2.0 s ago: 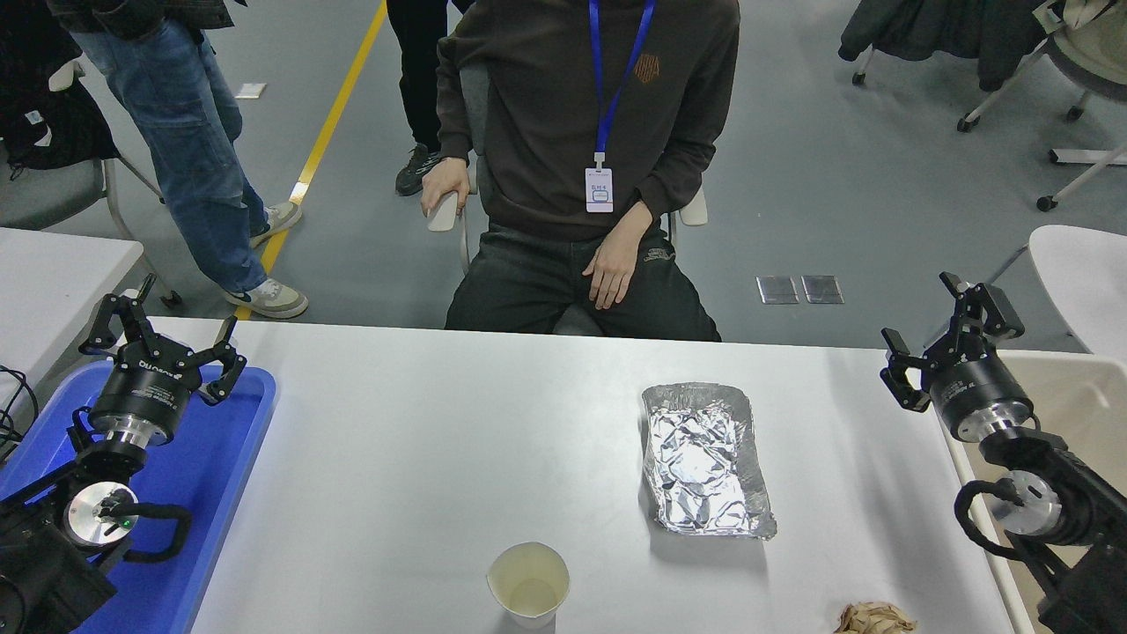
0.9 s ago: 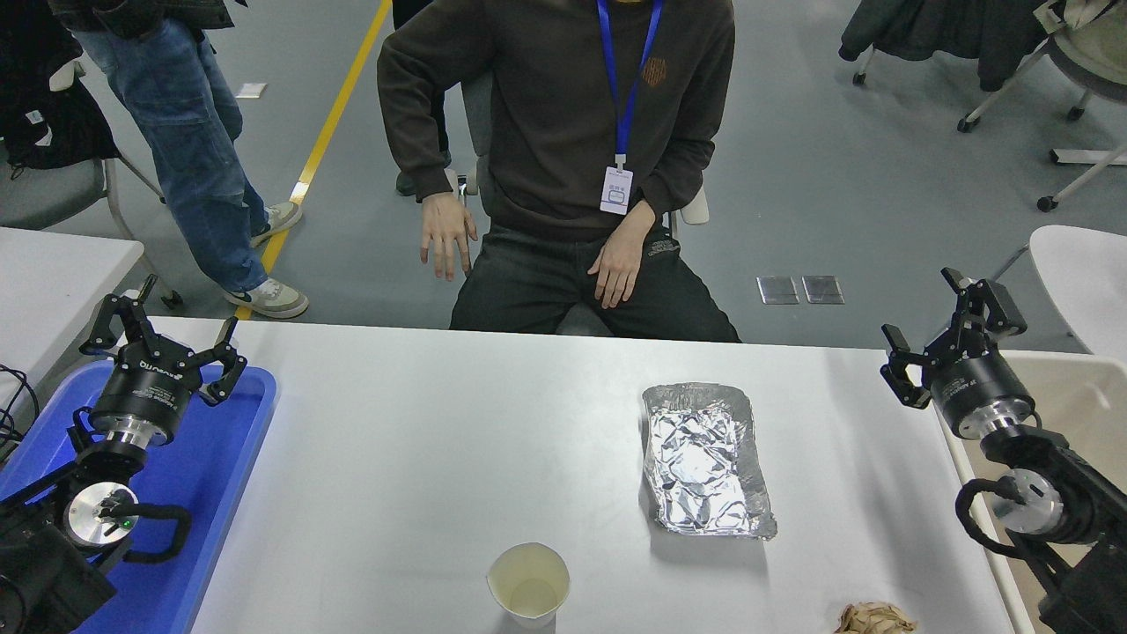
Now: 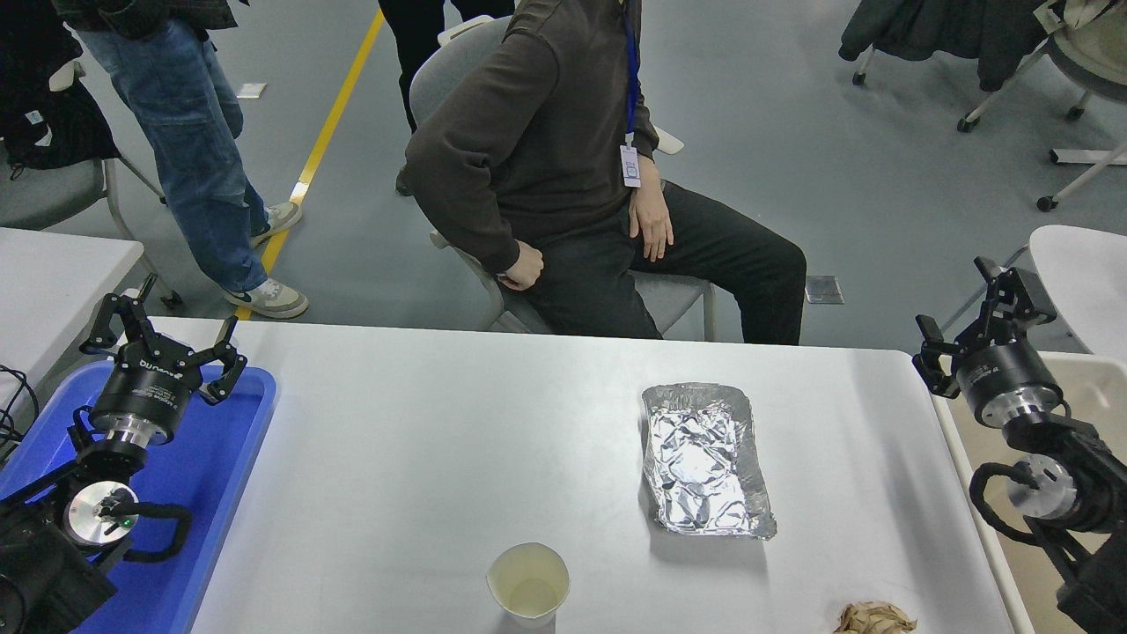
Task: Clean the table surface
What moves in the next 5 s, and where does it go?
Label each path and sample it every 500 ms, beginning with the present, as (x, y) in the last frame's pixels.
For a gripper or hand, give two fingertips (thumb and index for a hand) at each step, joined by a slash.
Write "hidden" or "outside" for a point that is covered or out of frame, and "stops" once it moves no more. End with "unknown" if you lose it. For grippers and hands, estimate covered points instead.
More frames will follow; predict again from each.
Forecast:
robot's right gripper: (985, 264)/(929, 316) (966, 237)/(914, 293) (881, 234)/(849, 296) (752, 284)/(752, 337) (627, 412)/(664, 426) (575, 467)/(631, 448) (526, 501)/(593, 473) (500, 549)/(570, 517) (515, 575)/(580, 539) (522, 585)/(576, 552) (547, 570)/(547, 570)

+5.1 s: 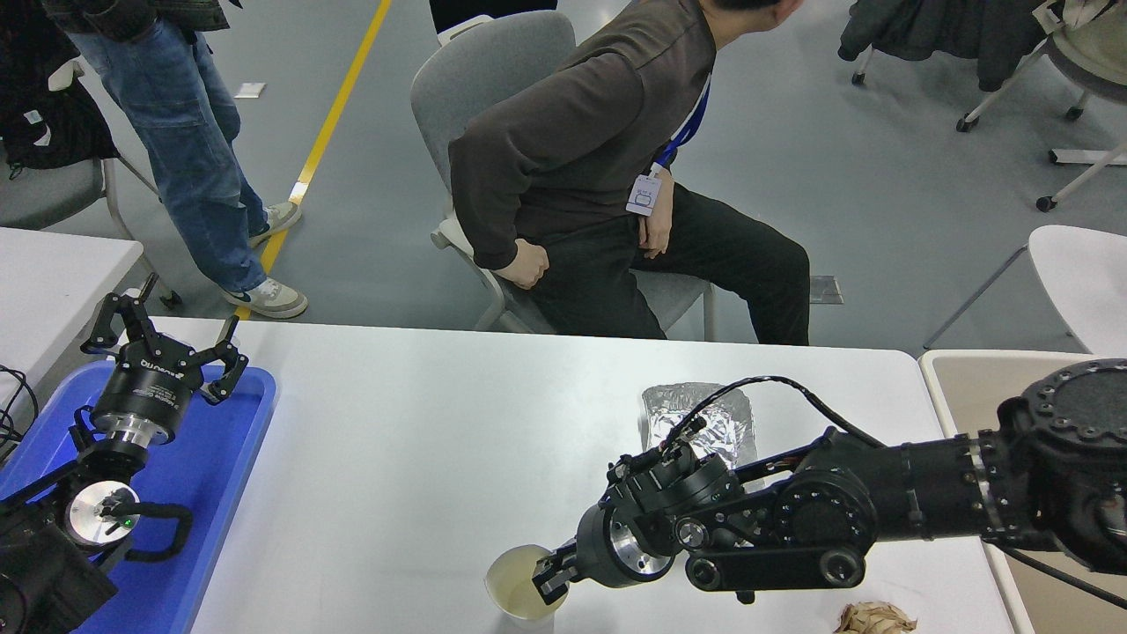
white paper cup: (525, 586) (518, 562) (532, 450) (547, 384) (648, 310) (763, 260) (897, 256) (1020, 286) (1095, 347) hidden hidden
left hand: (546, 264)/(537, 280) (546, 262)/(541, 280) (511, 240)/(489, 256) (518, 234)/(491, 250) (522, 240)/(494, 257) stops
robot's right gripper: (545, 570)/(545, 570) (537, 541)/(537, 541) (549, 440)/(549, 440) (575, 364)/(575, 364) (666, 300)/(666, 300) (809, 245)/(809, 245) (953, 254)/(953, 254) (1075, 293)/(1075, 293) outside outside outside

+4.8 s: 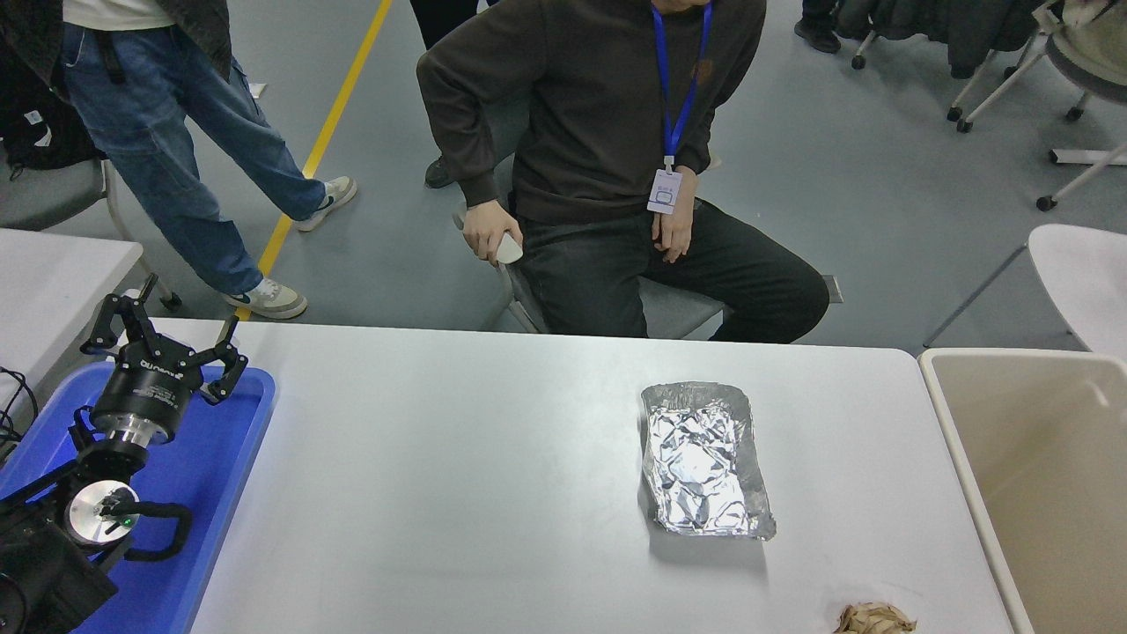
white paper cup: hidden (1120, 463) (1110, 489) (1115, 488) hidden hidden hidden hidden hidden hidden hidden
robot's right gripper: outside outside outside outside outside outside outside outside outside outside/(1066, 347) (1039, 277)/(963, 316)

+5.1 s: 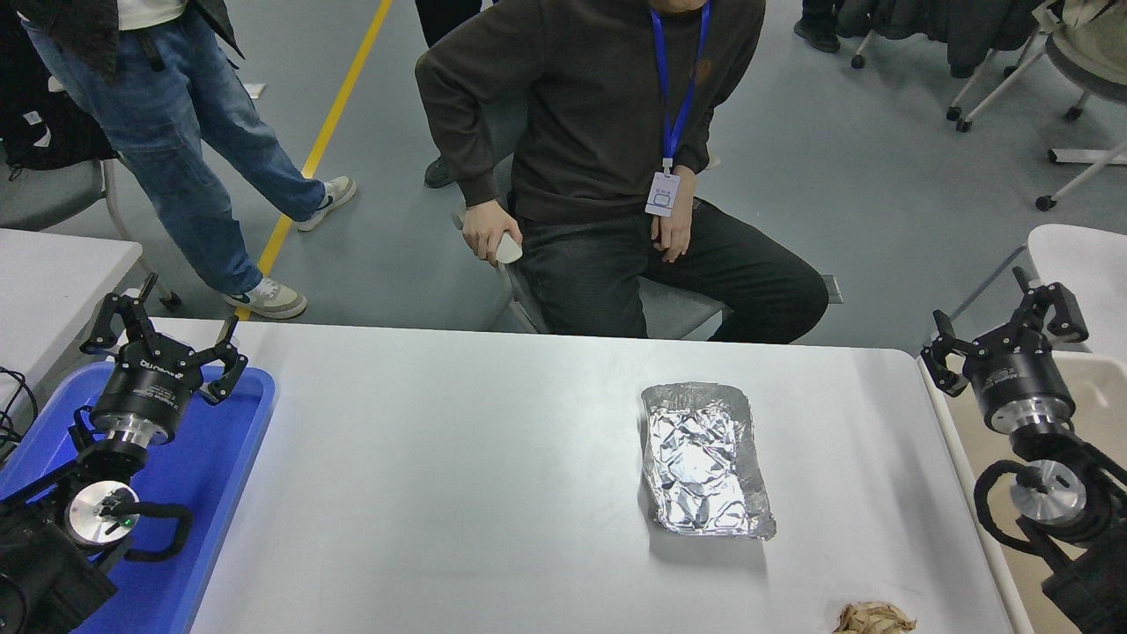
robot's right gripper: (1018, 274)/(944, 313) (965, 271)/(898, 312) (940, 269)/(879, 315) (869, 282)/(833, 343) (848, 315)/(841, 382) (812, 351)/(828, 416) (782, 381)/(832, 416) (751, 417)/(812, 420) (729, 436)/(790, 428) (717, 450)/(777, 446) (724, 453)/(783, 454)

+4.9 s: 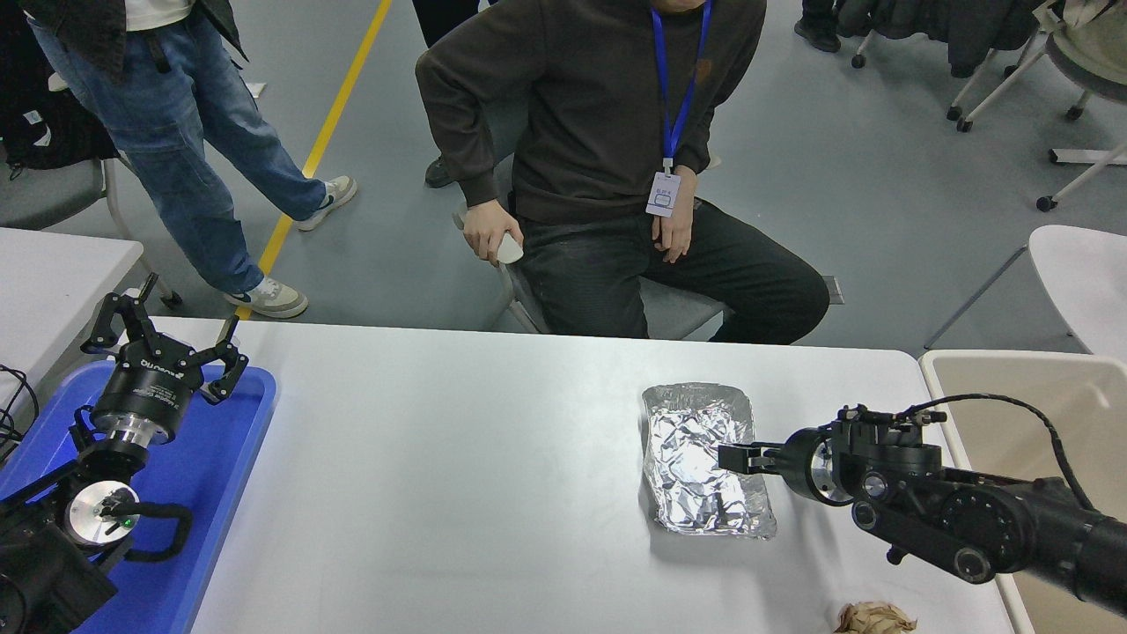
aluminum foil tray: (706, 460) (706, 460) (712, 458) (712, 455) (706, 439) (719, 400) (740, 353) (768, 295) (808, 291) (915, 283) (1031, 290)
robot's right gripper: (724, 452)/(784, 452) (726, 458)/(778, 460) (747, 465)/(758, 465) (747, 465)/(747, 465) (736, 450)/(736, 450) (750, 409)/(750, 409) (772, 355)/(772, 355) (796, 301)/(796, 301) (861, 302)/(861, 302) (960, 298)/(960, 298) (1065, 312)/(1065, 312)

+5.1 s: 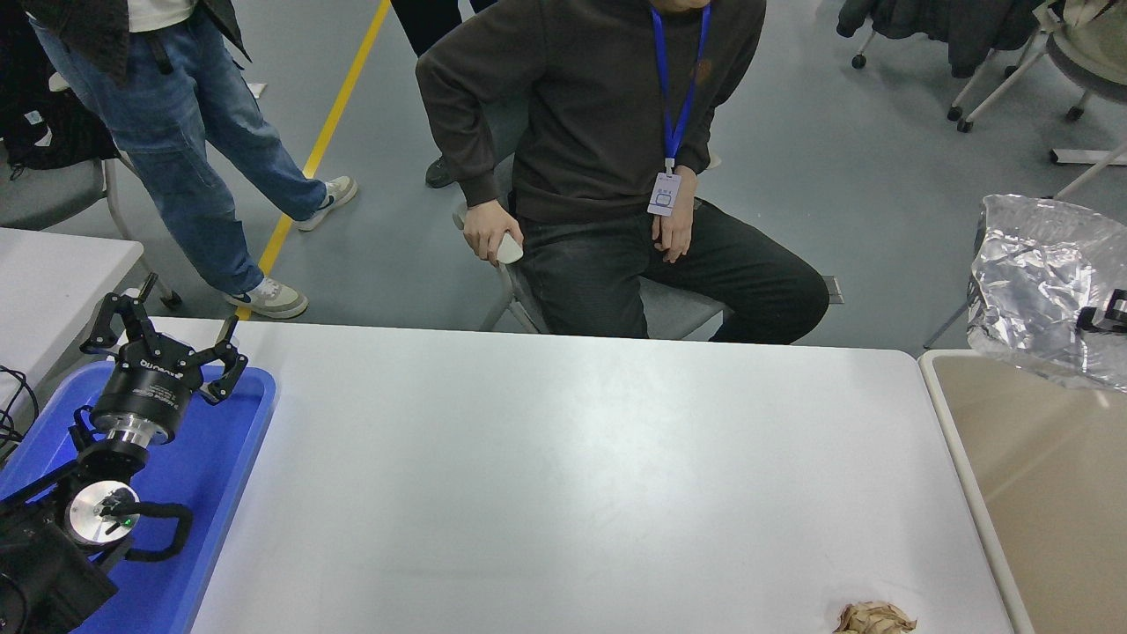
aluminum foil tray: (1055, 292) (1107, 320) (1115, 369) (1114, 425) (1106, 488) (1098, 518) (1086, 501) (1080, 485) (1011, 553) hidden hidden
robot's right gripper: (1084, 317)/(1084, 317) outside outside outside outside outside outside (1120, 501)/outside (1123, 494)/outside outside outside

